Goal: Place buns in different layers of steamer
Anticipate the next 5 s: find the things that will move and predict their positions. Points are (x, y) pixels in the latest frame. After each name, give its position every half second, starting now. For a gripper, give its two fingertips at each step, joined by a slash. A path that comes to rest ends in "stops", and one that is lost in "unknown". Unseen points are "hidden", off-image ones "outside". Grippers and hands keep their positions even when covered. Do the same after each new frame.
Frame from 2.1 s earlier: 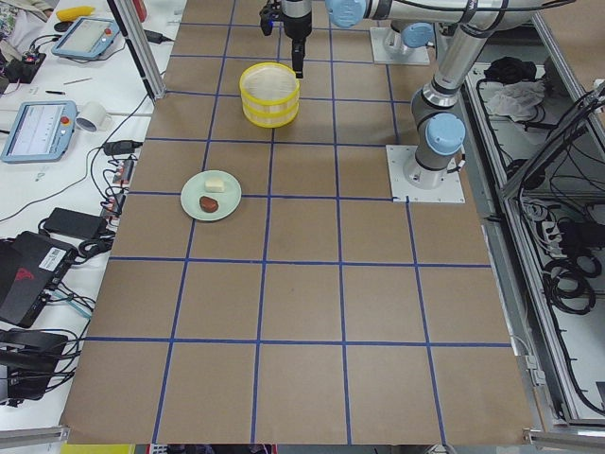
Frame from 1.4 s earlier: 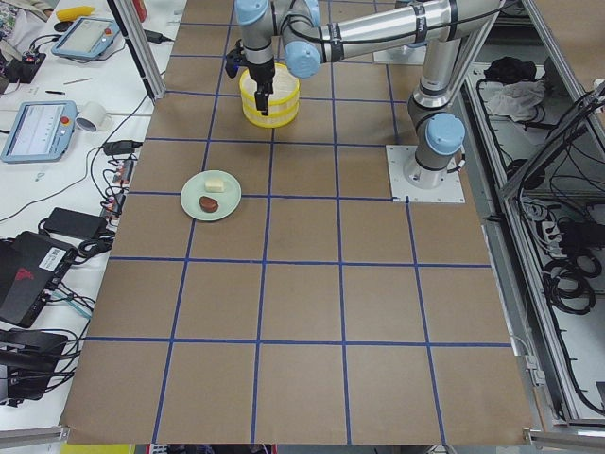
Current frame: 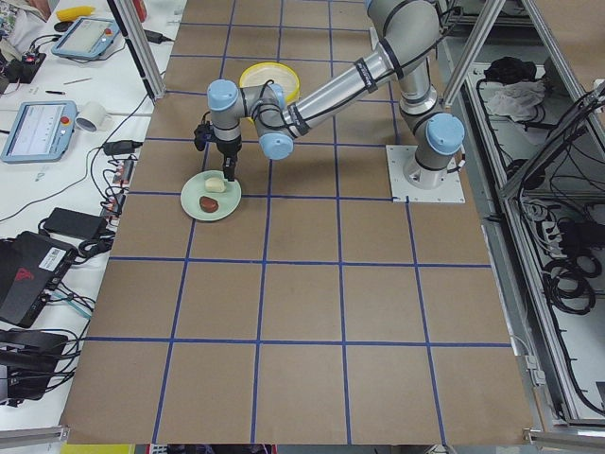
white bun: (215, 185) (215, 185) (215, 185) (215, 185) (215, 185) (215, 185) (219, 173) (227, 152) (231, 134) (234, 122) (237, 112)
robot's left gripper: (232, 181)/(234, 162) (224, 188)/(226, 171) (220, 192)/(222, 175) (216, 193)/(219, 176) (216, 196)/(218, 180) (216, 192)/(217, 184) (218, 182)/(219, 180) (229, 155)/(229, 152) (233, 134)/(234, 131) (236, 131)/(237, 129) (239, 117)/(239, 115)
robot's right gripper: outside outside outside outside outside outside outside (282, 40)/(288, 26) (277, 71)/(282, 56) (277, 77)/(282, 64) (279, 72)/(280, 70)

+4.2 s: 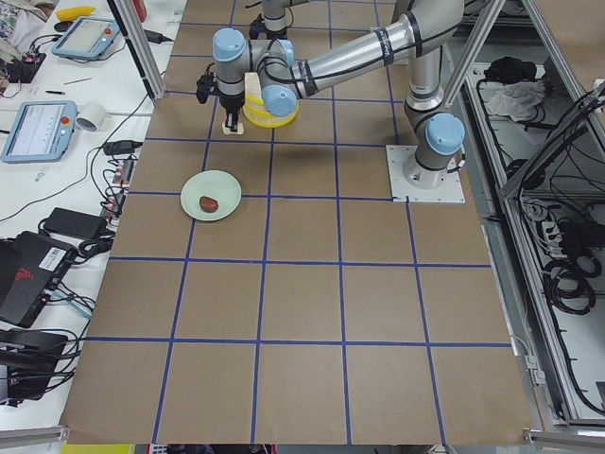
white bun: (233, 128) (235, 118) (238, 107) (243, 92) (258, 81) (272, 76) (274, 86) (273, 102) (273, 106) stops
yellow steamer layer: (269, 89) (273, 89) (275, 84) (273, 65) (273, 42) (275, 24) (276, 20) stops
robot's left gripper: (235, 131)/(235, 129) (237, 128)/(237, 125) (240, 111)/(241, 108) (243, 99)/(244, 97) (258, 80)/(258, 79) (275, 80)/(275, 78) (276, 89)/(276, 87) (276, 100)/(276, 97) (273, 102)/(274, 86) (272, 100)/(273, 82) (261, 95)/(264, 76)
robot's right gripper: (277, 75)/(282, 61) (278, 76)/(281, 66) (279, 70)/(279, 68) (278, 51)/(279, 49) (279, 23)/(280, 22) (283, 9)/(283, 8) stops

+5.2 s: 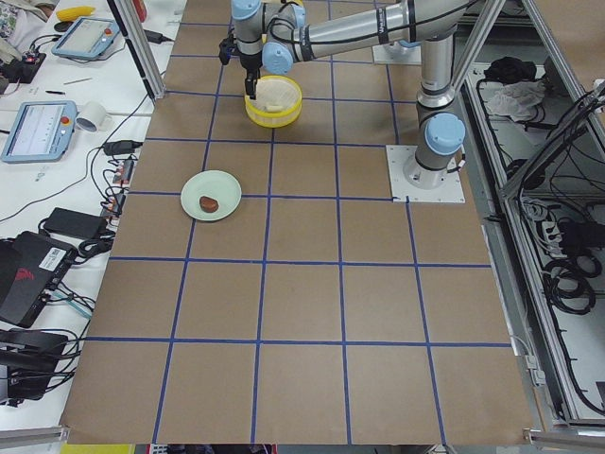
brown bun: (209, 203) (209, 203) (209, 203) (209, 203) (209, 203) (209, 203) (209, 203) (209, 203) (210, 196) (218, 175) (230, 145)
yellow steamer layer: (274, 17) (272, 36) (269, 55) (268, 71) (270, 80) (272, 88) stops
robot's left gripper: (253, 100)/(257, 81) (239, 124)/(248, 106) (231, 150)/(245, 131) (218, 175)/(235, 158) (200, 192)/(219, 177) (199, 206)/(216, 189) (203, 211)/(218, 193) (204, 212)/(218, 195) (208, 205)/(212, 200) (215, 181)/(218, 177) (231, 144)/(233, 141)
robot's right gripper: (283, 4)/(284, 3) (282, 8)/(283, 7) (277, 32)/(278, 31) (278, 61)/(279, 60) (280, 69)/(281, 68) stops

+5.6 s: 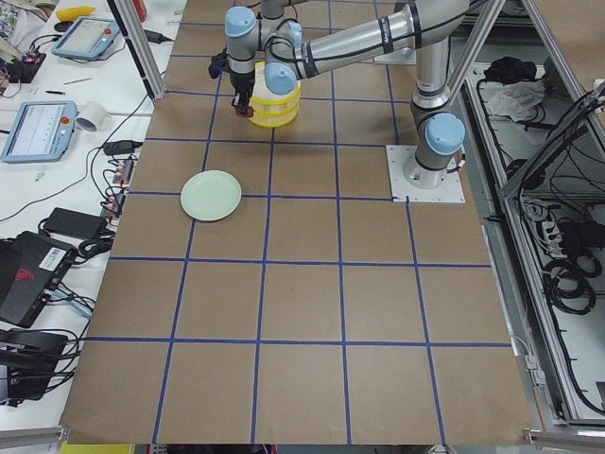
brown bun: (244, 111) (246, 107) (248, 104) (253, 96) (265, 76) (274, 64) (276, 69) (272, 74) (269, 79) (268, 85) (268, 90)
robot's left gripper: (244, 115)/(245, 113) (247, 109)/(248, 107) (248, 108)/(249, 106) (251, 102)/(253, 100) (265, 76)/(266, 74) (278, 68)/(278, 66) (273, 74)/(273, 72) (267, 80)/(268, 78) (267, 84)/(269, 80) (266, 87)/(269, 70) (268, 82)/(270, 64)
robot's right gripper: (278, 70)/(279, 69) (277, 71)/(279, 66) (270, 61)/(278, 47) (273, 22)/(282, 9) outside outside outside outside outside stops

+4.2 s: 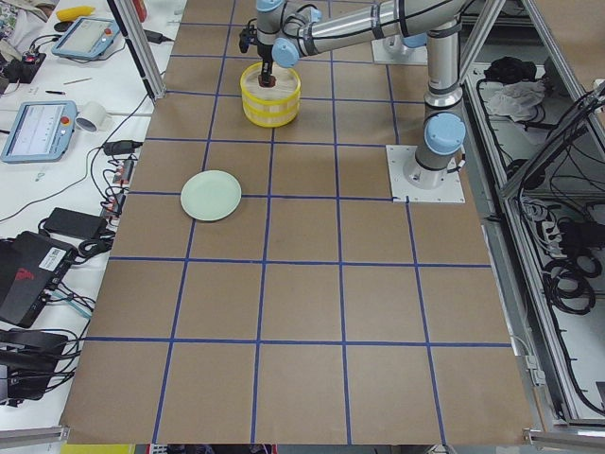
robot's left gripper: (267, 86)/(269, 76) (266, 86)/(270, 68) (271, 77)/(274, 60) (278, 68)/(280, 50) (280, 79)/(283, 60) (281, 83)/(284, 64) stops

